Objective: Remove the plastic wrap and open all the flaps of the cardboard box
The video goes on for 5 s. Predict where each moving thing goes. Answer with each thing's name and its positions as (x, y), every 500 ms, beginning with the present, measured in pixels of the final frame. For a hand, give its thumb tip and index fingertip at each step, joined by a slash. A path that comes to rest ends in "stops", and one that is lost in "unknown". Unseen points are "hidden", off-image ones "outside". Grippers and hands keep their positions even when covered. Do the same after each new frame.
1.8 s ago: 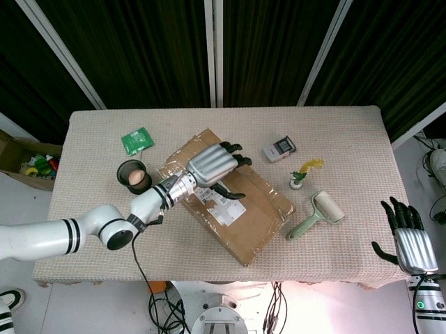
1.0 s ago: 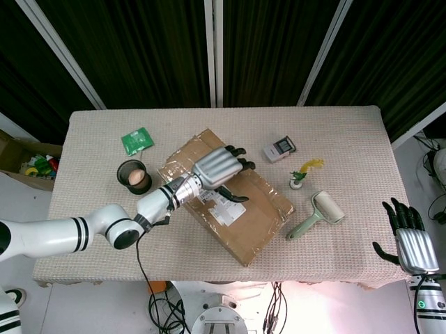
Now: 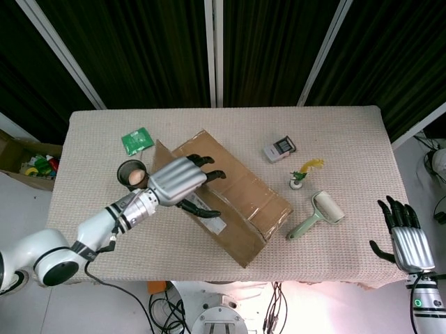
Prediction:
brown cardboard box: (223, 198) (219, 204) (220, 204) (222, 201) (222, 201) (222, 201) (222, 200) (224, 199) (224, 198) (226, 193) (229, 190)
left robot hand: (221, 214)/(225, 177) (184, 224)/(191, 182) (132, 215)/(134, 170) (86, 201)/(80, 158) (72, 198)/(62, 159) (70, 198)/(59, 159) (70, 200)/(61, 161) (73, 197)/(64, 159) (77, 198)/(70, 161) (82, 199)/(75, 163) (84, 196)/(77, 160)
right robot hand: (371, 241)/(378, 201) (364, 242)/(370, 202) (342, 230)/(340, 192) (280, 217)/(270, 192) (203, 216)/(191, 193) (198, 214)/(186, 196) (199, 211)/(193, 189) (213, 194)/(203, 167) (237, 175)/(224, 145) (272, 154)/(263, 126) (311, 137)/(307, 111)

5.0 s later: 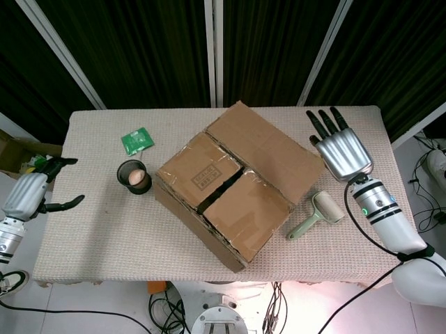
left robot hand: (84, 196)/(77, 160) (87, 197)/(80, 161) (83, 199)/(77, 162) (79, 199)/(74, 163) (74, 197)/(68, 161) (68, 196)/(60, 160) (61, 196)/(52, 160) (55, 197)/(46, 160) (55, 199)/(46, 161) (57, 200)/(48, 162) (62, 201)/(51, 163)
right robot hand: (311, 137)/(307, 111) (293, 179)/(270, 139) (255, 188)/(227, 147) (228, 189)/(205, 153) (218, 184)/(195, 149) (209, 172)/(183, 137) (187, 151)/(160, 116) (170, 135)/(147, 103) (169, 131)/(150, 99) (172, 129)/(153, 97) (179, 131)/(153, 95)

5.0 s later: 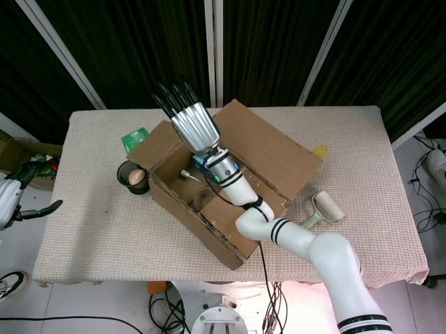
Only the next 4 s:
left robot hand: (62, 201)/(51, 163) (76, 205)/(70, 167) (76, 205)/(71, 168) (77, 205)/(72, 168) (80, 206)/(75, 169) (89, 209)/(86, 171) (98, 214)/(97, 177) (100, 216)/(99, 179) (95, 214)/(91, 175)
right robot hand: (179, 131)/(153, 95) (206, 143)/(194, 122) (222, 182)/(207, 161) (223, 186)/(208, 162) (230, 192)/(216, 166) (256, 203)/(244, 184) (283, 222)/(271, 210) (333, 228)/(318, 213) (385, 211)/(367, 173)

